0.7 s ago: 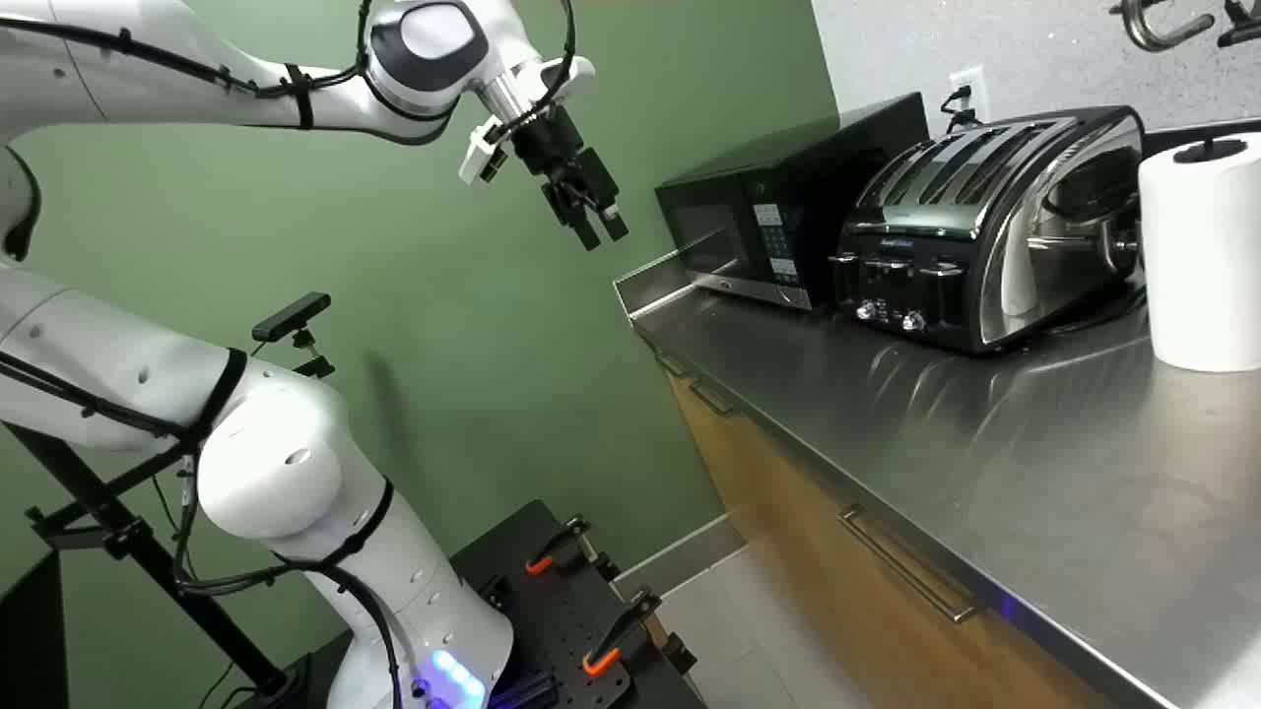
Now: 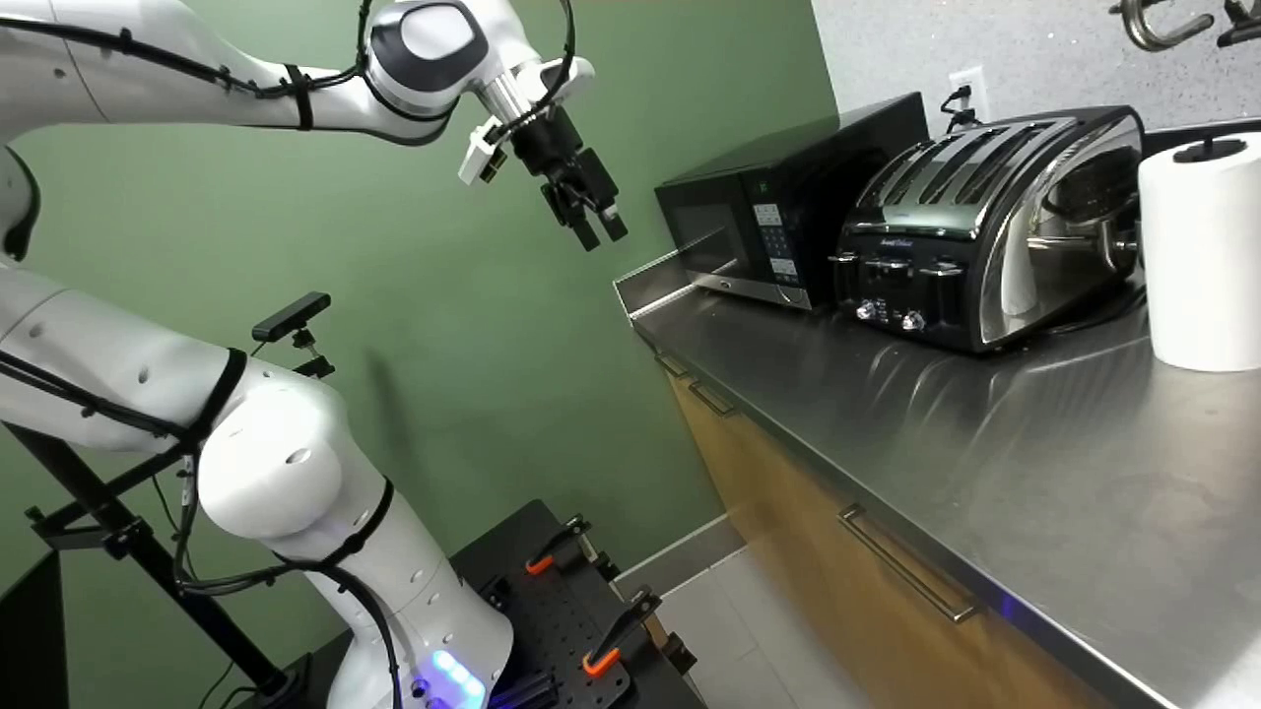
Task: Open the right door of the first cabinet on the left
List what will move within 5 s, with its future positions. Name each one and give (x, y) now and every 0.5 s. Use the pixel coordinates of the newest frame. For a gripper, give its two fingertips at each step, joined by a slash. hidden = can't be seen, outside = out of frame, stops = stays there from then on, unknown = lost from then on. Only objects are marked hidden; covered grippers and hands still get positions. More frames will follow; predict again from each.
gripper: (621, 236)/(595, 247) (605, 268)/(578, 283) (623, 311)/(596, 331) (627, 317)/(599, 336) (595, 323)/(581, 356) (609, 362)/(605, 397) (618, 379)/(613, 414) (635, 372)/(635, 413) (661, 370)/(665, 412) (668, 372)/(673, 413) (666, 367)/(676, 408)

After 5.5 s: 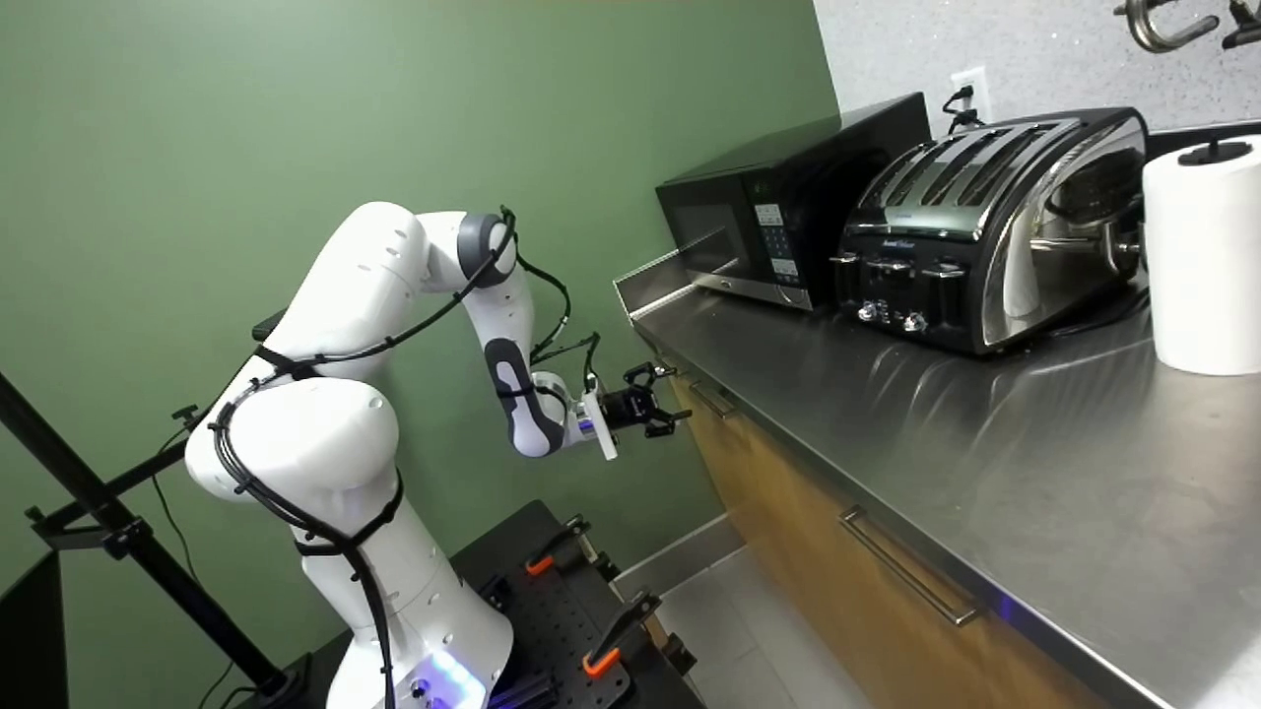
wooden cabinet door with metal handle: (759, 504) (759, 504) (759, 504) (759, 504) (750, 518) (739, 534) (732, 549) stops
gripper: (676, 373)/(689, 413) (691, 377)/(703, 408) (703, 386)/(707, 395) (703, 390)/(705, 395) (685, 402)/(687, 407) (656, 432)/(657, 438) (636, 456)/(638, 472) (566, 415)/(572, 461) (570, 347)/(585, 393) (615, 307)/(627, 346) (615, 306)/(626, 343)

